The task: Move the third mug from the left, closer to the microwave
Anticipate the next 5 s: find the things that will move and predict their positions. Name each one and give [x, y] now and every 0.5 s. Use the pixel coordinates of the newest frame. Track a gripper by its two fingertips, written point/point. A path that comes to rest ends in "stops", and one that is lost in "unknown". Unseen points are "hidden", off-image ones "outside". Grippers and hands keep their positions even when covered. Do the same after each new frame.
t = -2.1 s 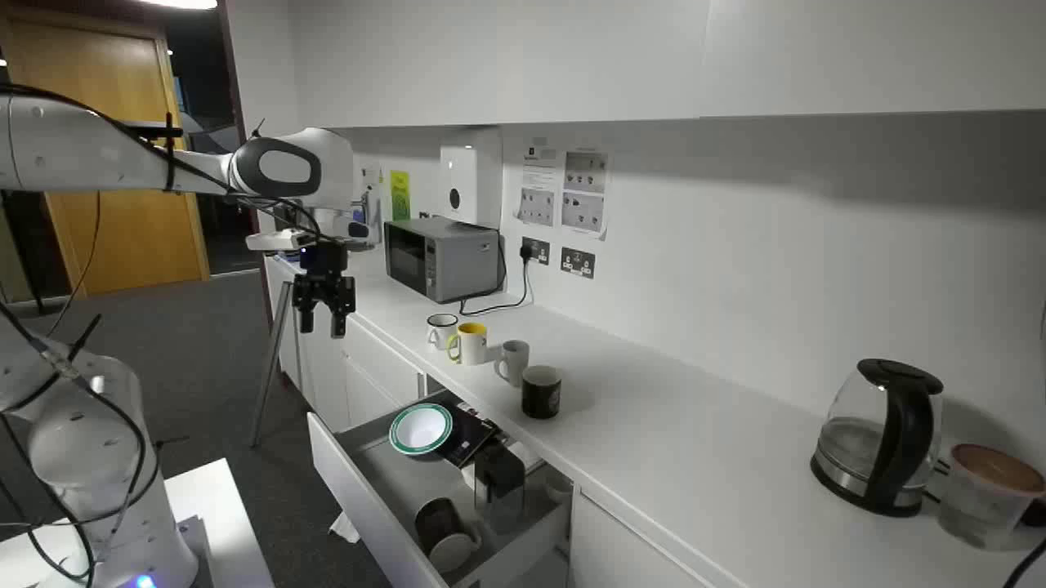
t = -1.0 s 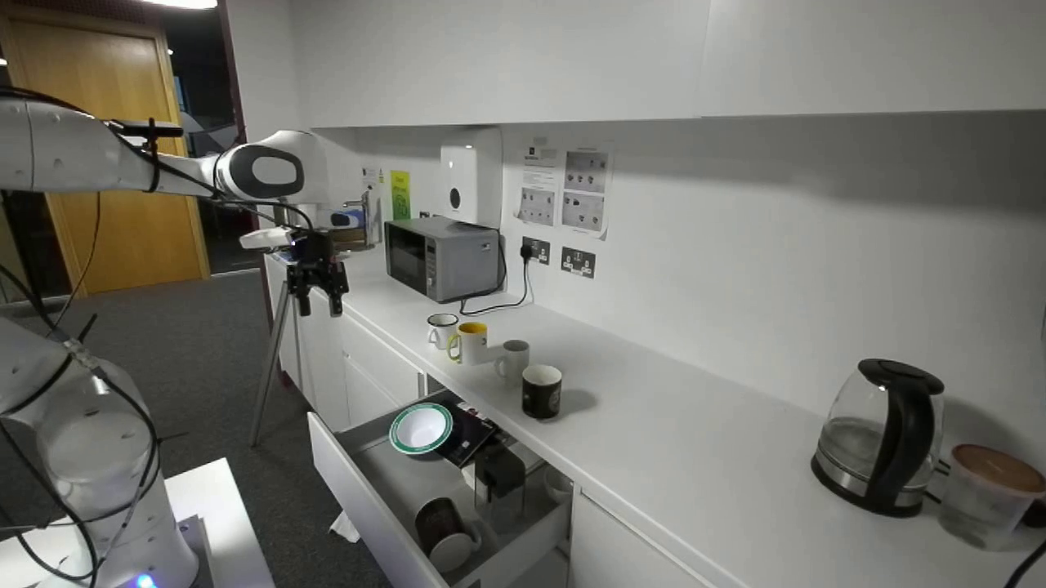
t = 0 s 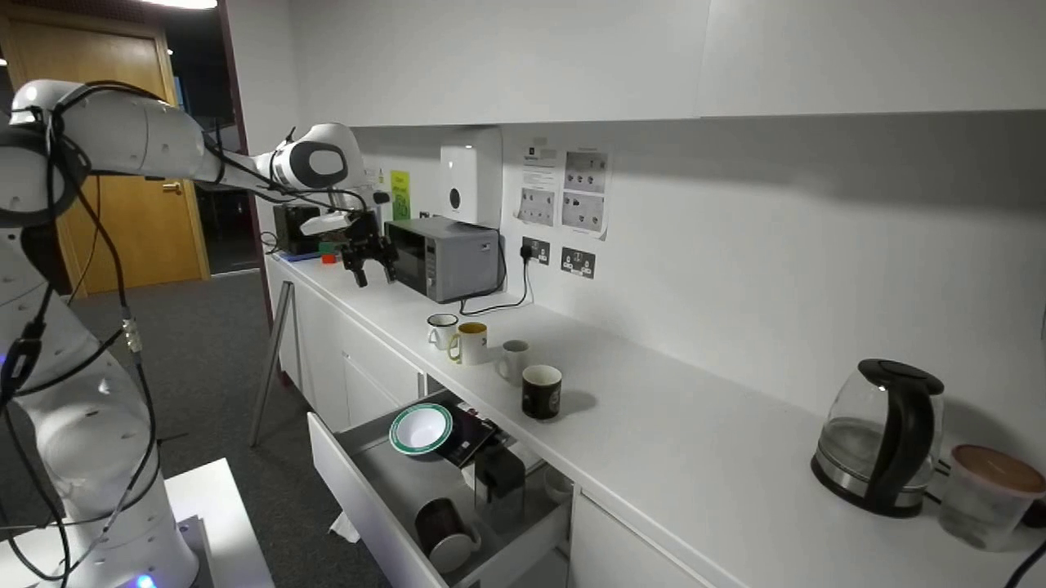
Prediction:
gripper: [393, 284]/[366, 287] [438, 277]/[410, 279] [481, 295]/[451, 297] [492, 309]/[462, 311] [489, 309]/[459, 310] [481, 313]/[453, 314] [496, 321]/[467, 321] [516, 329]/[487, 328] [517, 344]/[489, 337] [516, 346]/[488, 338] [515, 353]/[487, 344]

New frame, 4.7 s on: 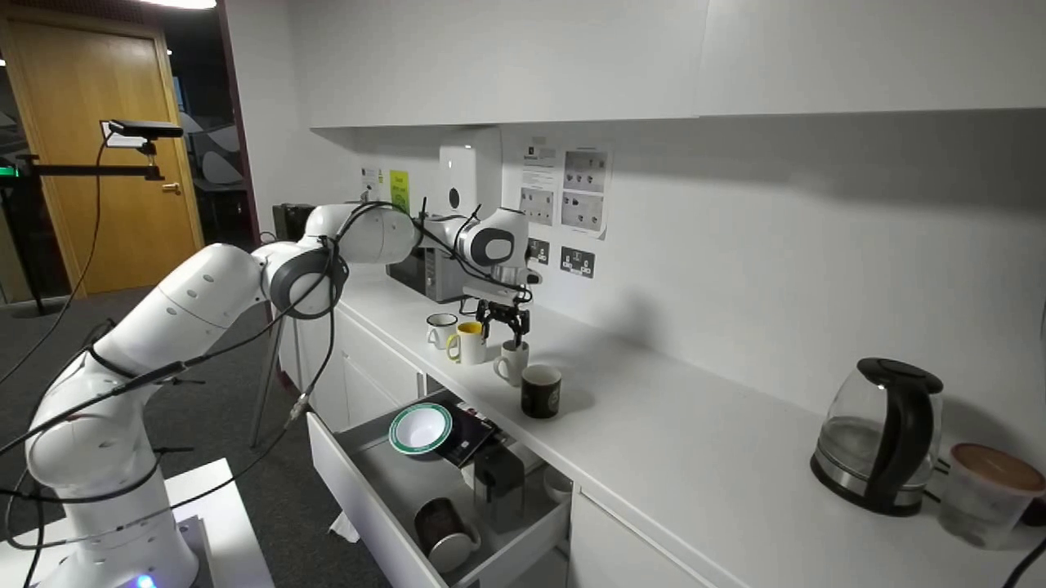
light grey mug: [513, 363] [513, 362] [513, 361] [509, 360] [507, 344] [506, 326] [504, 309] [502, 298] [500, 293] [497, 288] [484, 284]
gripper: [515, 349]/[487, 340] [514, 355]/[488, 346] [504, 355]/[493, 351] [499, 351]/[497, 350] [499, 341]/[496, 340] [495, 311]/[493, 311] [493, 297]/[490, 297] [493, 294]/[491, 294] [490, 287]/[488, 288] [487, 285]/[484, 286] [477, 280]/[474, 281]

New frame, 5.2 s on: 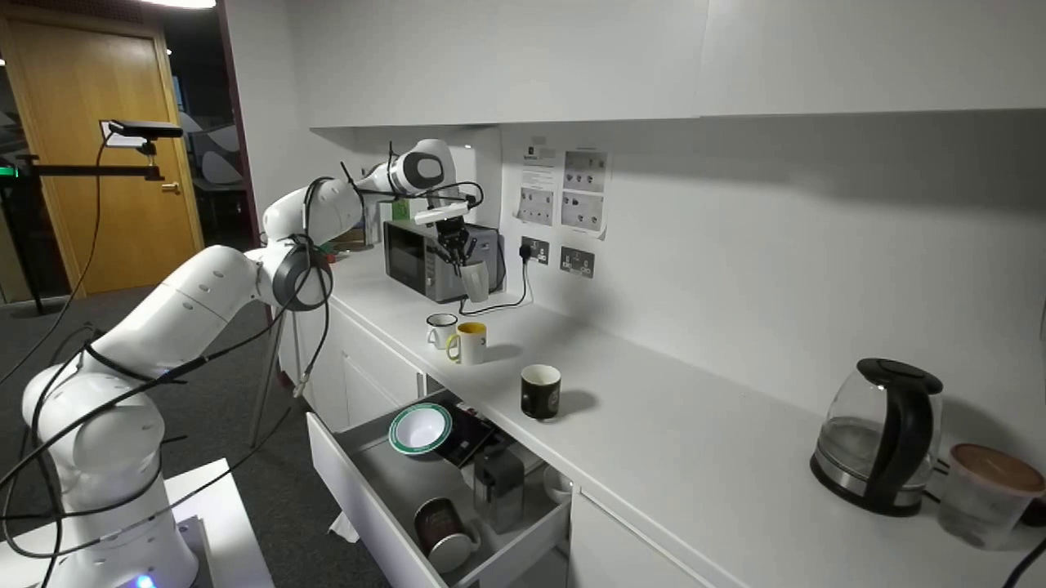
light grey mug: [476, 281] [446, 278] [435, 270] [426, 269] [419, 269] [409, 268] [412, 267] [414, 270] [411, 272] [406, 271] [403, 270]
gripper: [465, 278]/[463, 278] [438, 273]/[435, 273] [426, 267]/[424, 268] [416, 264]/[413, 264] [409, 264]/[407, 264] [399, 263]/[396, 263] [405, 263]/[402, 263] [405, 263]/[402, 263] [403, 271]/[400, 271] [396, 266]/[394, 266] [394, 264]/[392, 265]

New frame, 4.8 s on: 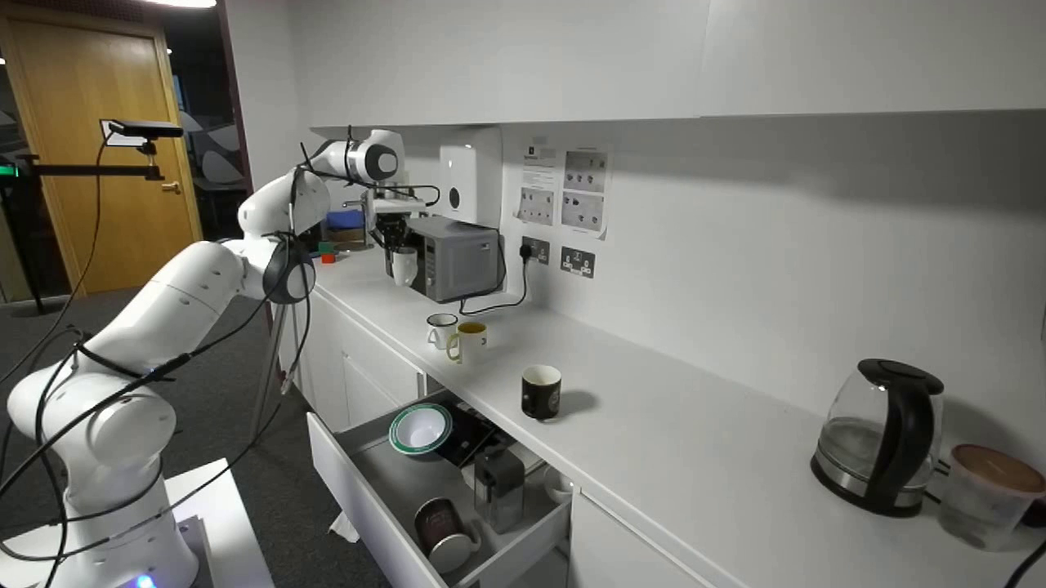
light grey mug: [404, 266] [401, 276] [400, 282] [402, 288] [404, 296] [405, 301] [405, 304] [412, 297] [419, 292] [421, 300] [420, 308]
gripper: [395, 263]/[393, 263] [392, 271]/[390, 271] [391, 278]/[389, 278] [393, 282]/[390, 282] [395, 293]/[392, 293] [397, 299]/[394, 299] [396, 303]/[393, 303] [403, 295]/[401, 295] [410, 288]/[408, 288] [412, 295]/[410, 296] [411, 304]/[409, 305]

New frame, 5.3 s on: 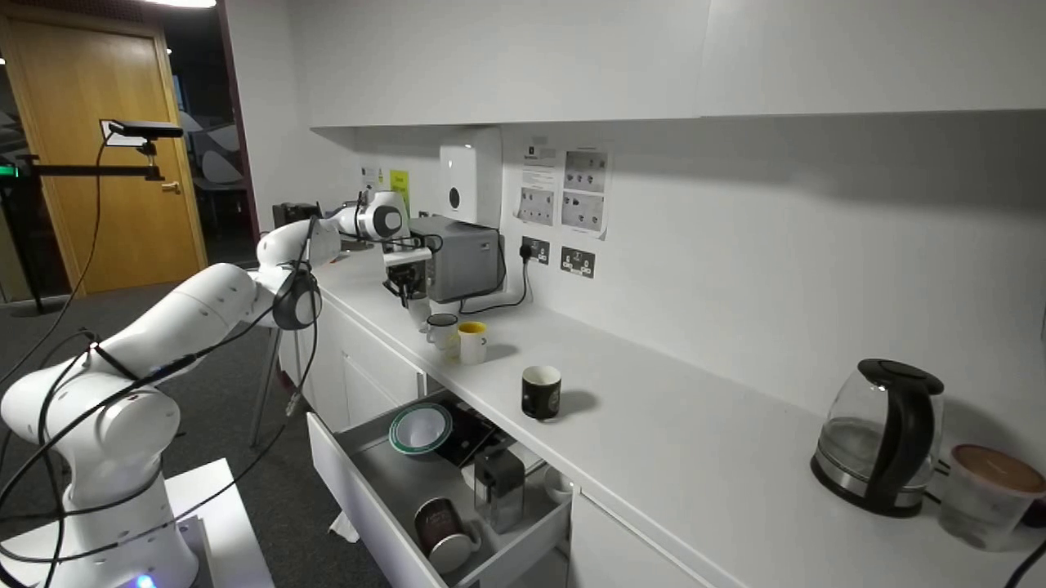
gripper: [410, 308]/[408, 308] [407, 309]/[405, 310] [402, 309]/[400, 309] [400, 309]/[398, 309] [402, 311]/[400, 312] [409, 309]/[393, 311] [416, 299]/[390, 303] [426, 284]/[398, 289] [439, 273]/[410, 275] [422, 274]/[392, 269] [419, 279]/[390, 272]

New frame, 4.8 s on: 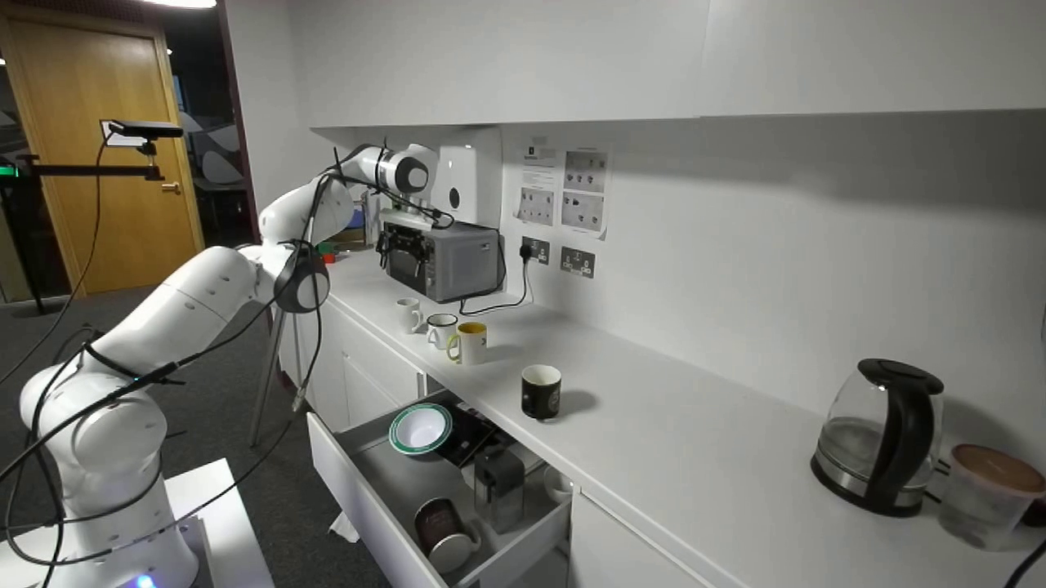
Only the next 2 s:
gripper: [416, 277]/[386, 271] [433, 288]/[404, 281] [450, 301]/[422, 293] [451, 306]/[423, 299] [459, 309]/[430, 304]

